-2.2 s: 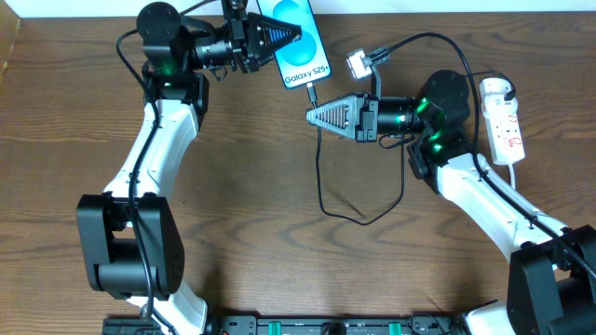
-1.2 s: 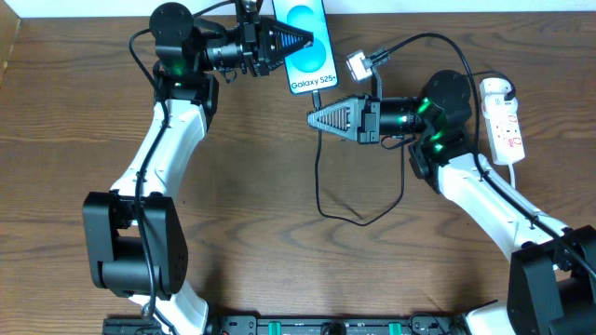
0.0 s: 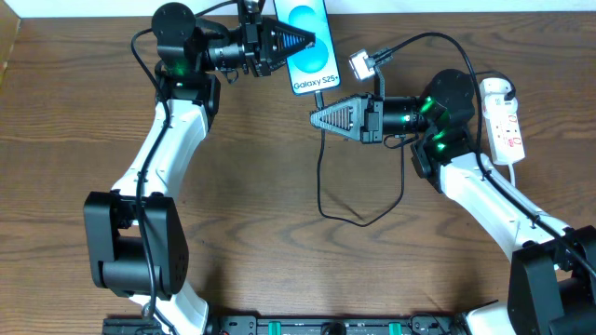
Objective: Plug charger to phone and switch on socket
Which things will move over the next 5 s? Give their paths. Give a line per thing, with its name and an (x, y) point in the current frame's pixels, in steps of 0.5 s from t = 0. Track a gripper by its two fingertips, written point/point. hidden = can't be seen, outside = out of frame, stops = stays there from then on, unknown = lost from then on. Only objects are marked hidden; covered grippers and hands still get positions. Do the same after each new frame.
blue-screen Galaxy phone: (307, 41) (308, 47) (302, 61) (295, 76) (291, 102) (283, 136) (282, 139) stops
black charging cable: (396, 147) (396, 149) (395, 152) (395, 155) (399, 164) (400, 176) stops
robot's left gripper: (314, 41)/(314, 40) (314, 47)/(314, 46) (297, 48)/(297, 48) (299, 76)/(299, 75) (293, 102)/(294, 101) (285, 135)/(286, 134) (281, 142)/(287, 138) (270, 139)/(283, 134) (238, 137)/(257, 133) (200, 112)/(227, 107) (180, 113)/(229, 105)
robot's right gripper: (313, 117)/(313, 117) (314, 116)/(314, 114) (327, 111)/(325, 107) (342, 111)/(344, 113) (341, 119)/(356, 123) (342, 126)/(362, 128) (339, 129)/(361, 130) (339, 130)/(362, 132) (344, 136)/(365, 138) (369, 152)/(392, 154) (476, 116)/(476, 116)

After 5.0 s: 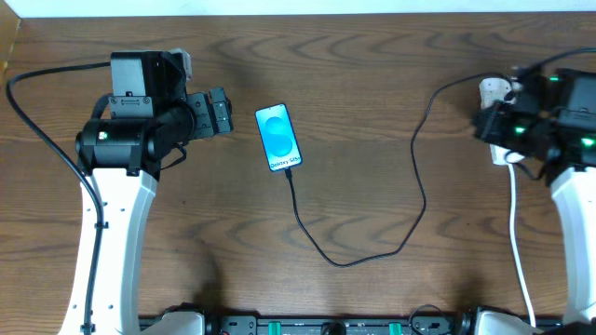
robot's right gripper: (476, 116)/(476, 116) (533, 118)/(533, 118) (546, 98)/(546, 98) (527, 117)/(527, 117) (523, 112)/(523, 112) (517, 112)/(517, 112) (515, 114)/(515, 114) (514, 114)/(514, 114) (512, 118)/(512, 118) (528, 112)/(528, 112) (550, 47)/(550, 47)

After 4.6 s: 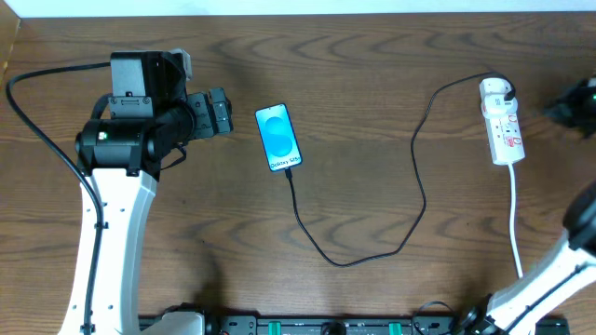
robot's right gripper: (549, 106)/(549, 106) (507, 53)/(508, 53) (386, 123)/(432, 106) (384, 125)/(431, 107) (392, 99)/(443, 78) (416, 127)/(473, 105) (436, 177)/(492, 164) (429, 192)/(481, 180) stops

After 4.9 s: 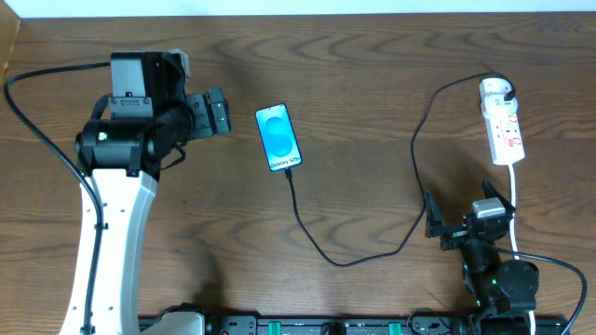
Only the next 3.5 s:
robot's left gripper: (176, 113)/(225, 105) (161, 127)/(213, 122) (169, 164)/(219, 163) (180, 182)/(229, 188) (177, 186)/(227, 191) stops

